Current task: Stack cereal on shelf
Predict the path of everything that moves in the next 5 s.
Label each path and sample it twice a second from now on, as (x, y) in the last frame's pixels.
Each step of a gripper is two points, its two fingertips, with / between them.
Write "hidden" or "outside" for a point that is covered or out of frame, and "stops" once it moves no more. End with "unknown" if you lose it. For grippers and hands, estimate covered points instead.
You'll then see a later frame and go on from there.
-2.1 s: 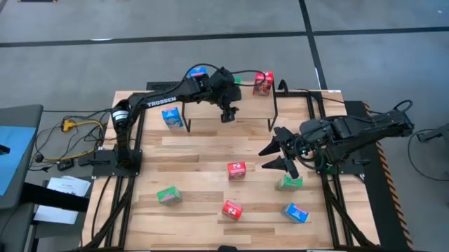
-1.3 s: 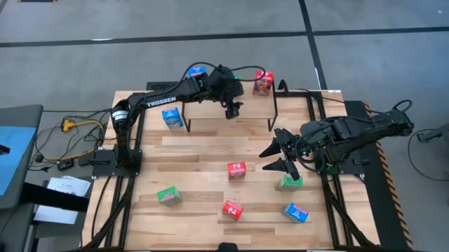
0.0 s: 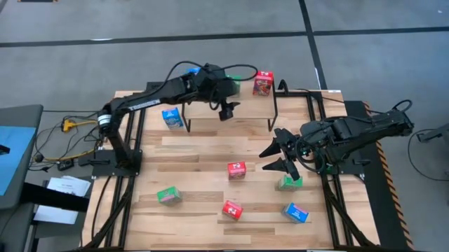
robot's left gripper: (237, 90)/(239, 103) (220, 97)/(223, 111) (202, 103)/(206, 117) (185, 114)/(191, 127) (180, 128)/(186, 140) stops
robot's right gripper: (262, 169)/(259, 156) (262, 168)/(259, 155) (263, 171)/(259, 157) (263, 170)/(259, 156) (260, 167)/(255, 151) (259, 163)/(254, 145) (259, 163)/(254, 146) (259, 163)/(254, 145) (259, 165)/(253, 142) (246, 174)/(241, 153) (237, 176)/(234, 156)

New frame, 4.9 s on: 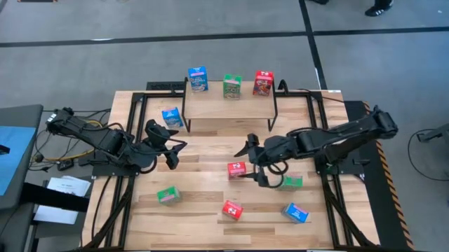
red cereal box: (236, 171) (236, 171) (236, 171) (236, 171) (237, 171) (238, 171) (239, 161) (246, 140) (256, 117) (263, 103) (264, 99)
robot's right gripper: (238, 176)/(234, 156) (235, 176)/(233, 157) (237, 177)/(235, 159) (238, 175)/(237, 161) (238, 175)/(238, 164) (239, 174)/(238, 165) (241, 165)/(240, 155) (248, 145)/(247, 134) (259, 120)/(260, 110) (265, 105)/(267, 96) (266, 103)/(268, 93)

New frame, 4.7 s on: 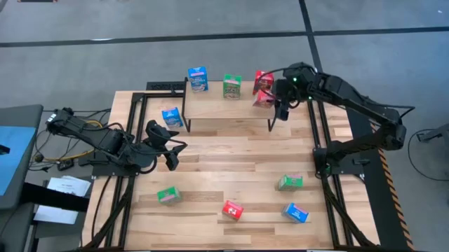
robot's right gripper: (266, 102)/(269, 93) (265, 103)/(266, 94) (264, 103)/(265, 94) (264, 102)/(265, 93) (265, 101)/(267, 89) (265, 97)/(268, 85) (270, 94)/(274, 83) (276, 102)/(280, 91) (271, 101)/(276, 90) (274, 102)/(279, 91) (276, 112)/(281, 101)

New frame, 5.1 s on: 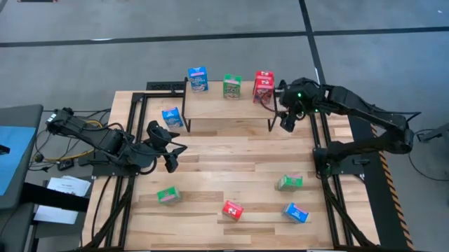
robot's right gripper: (275, 116)/(280, 105) (271, 130)/(275, 119) (271, 145)/(274, 133) (280, 162)/(283, 150) (285, 173)/(289, 162) (289, 182)/(295, 171) (292, 194)/(296, 181) (291, 193)/(294, 180) (291, 186)/(293, 173) stops

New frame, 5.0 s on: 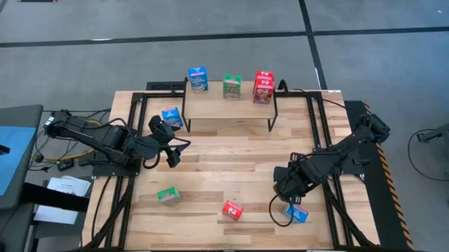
green cereal box: hidden hidden hidden hidden hidden hidden hidden hidden (252, 161) (243, 156) (239, 155)
robot's left gripper: (182, 128)/(189, 144) (182, 128)/(189, 144) (182, 128)/(189, 144) (182, 128)/(189, 144) (182, 125)/(190, 140) (184, 112)/(192, 127) (188, 119)/(195, 135) (209, 138)/(210, 156) (222, 142)/(224, 159) (231, 146)/(232, 163) (232, 146)/(233, 164)
robot's right gripper: (290, 185)/(292, 172) (290, 185)/(292, 172) (292, 186)/(294, 174) (292, 184)/(293, 177) (292, 184)/(293, 176) (292, 184)/(293, 176) (287, 181)/(289, 173) (274, 170)/(276, 162) (258, 160)/(258, 152) (250, 157)/(251, 149) (246, 156)/(247, 148)

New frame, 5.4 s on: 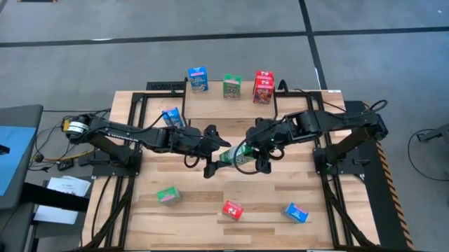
green cereal box: (237, 155) (237, 155) (237, 154) (237, 153) (237, 152) (238, 147) (240, 138) (241, 122) (235, 109) (235, 102) (233, 99)
robot's left gripper: (231, 146)/(232, 164) (231, 147)/(232, 163) (231, 150)/(232, 160) (231, 150)/(232, 160) (231, 149)/(232, 160) (231, 145)/(232, 154) (233, 131)/(234, 141) (234, 120)/(235, 130) (227, 110)/(230, 119) (227, 103)/(230, 110) (225, 100)/(229, 107)
robot's right gripper: (244, 156)/(245, 147) (244, 156)/(245, 147) (245, 156)/(245, 147) (244, 155)/(245, 143) (245, 156)/(246, 142) (252, 150)/(253, 136) (263, 150)/(262, 135) (269, 160)/(267, 145) stops

